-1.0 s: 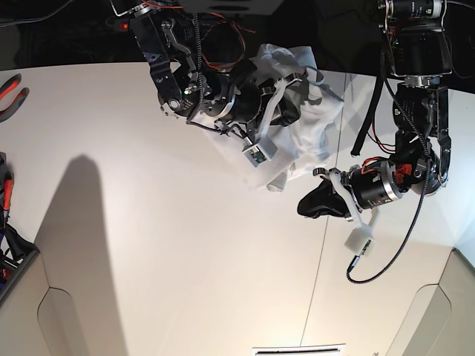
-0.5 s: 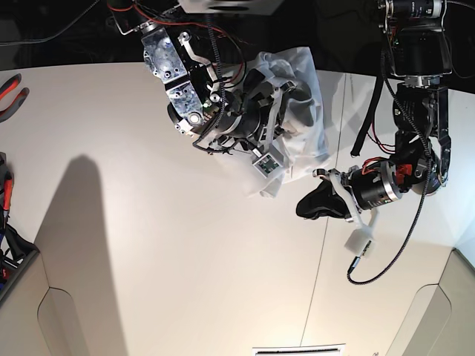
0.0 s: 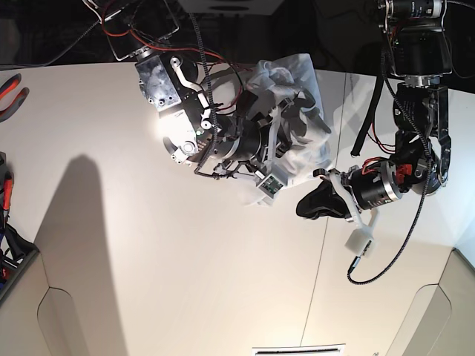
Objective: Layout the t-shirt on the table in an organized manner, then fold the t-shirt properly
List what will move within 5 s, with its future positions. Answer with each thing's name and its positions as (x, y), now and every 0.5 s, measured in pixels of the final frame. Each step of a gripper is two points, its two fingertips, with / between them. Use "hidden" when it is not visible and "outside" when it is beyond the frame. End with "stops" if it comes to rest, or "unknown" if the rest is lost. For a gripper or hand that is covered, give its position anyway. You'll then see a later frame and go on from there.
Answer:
white t-shirt: (278, 128) (244, 154) (124, 174) (122, 169) (122, 170) (120, 177) (104, 205) (105, 182) (107, 179) (104, 181) (97, 187)
robot's left gripper: (304, 206)/(304, 206) (305, 206)/(304, 206) (304, 207)/(304, 206) (304, 209)/(304, 209) (305, 209)/(304, 208) (305, 209)/(304, 208) (304, 208)/(304, 207) (304, 208)/(304, 207) (304, 208)/(303, 208) (304, 208)/(303, 208) (265, 213)/(264, 213)
robot's right gripper: (281, 153)/(280, 153) (215, 169)/(214, 169) (96, 192)/(96, 192) (133, 273)/(133, 273) (110, 225)/(109, 225) (114, 168)/(114, 168) (98, 173)/(98, 173) (108, 176)/(108, 176) (125, 230)/(124, 230) (76, 236)/(76, 236) (71, 255)/(70, 255)

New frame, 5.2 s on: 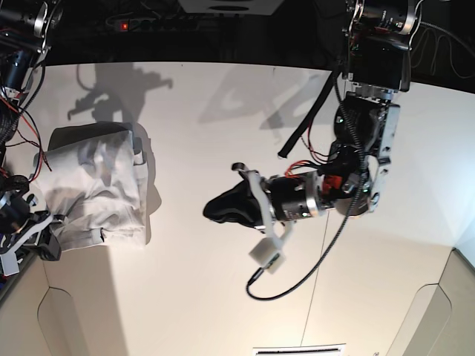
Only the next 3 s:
robot's left gripper: (212, 207)/(211, 207) (144, 233)/(144, 233) (155, 220)/(154, 220) (167, 241)/(166, 241) (398, 181)/(398, 181) outside outside
robot's right gripper: (54, 257)/(54, 257) (47, 182)/(47, 182) (51, 163)/(50, 163) (49, 208)/(49, 208) (67, 101)/(67, 101) outside outside

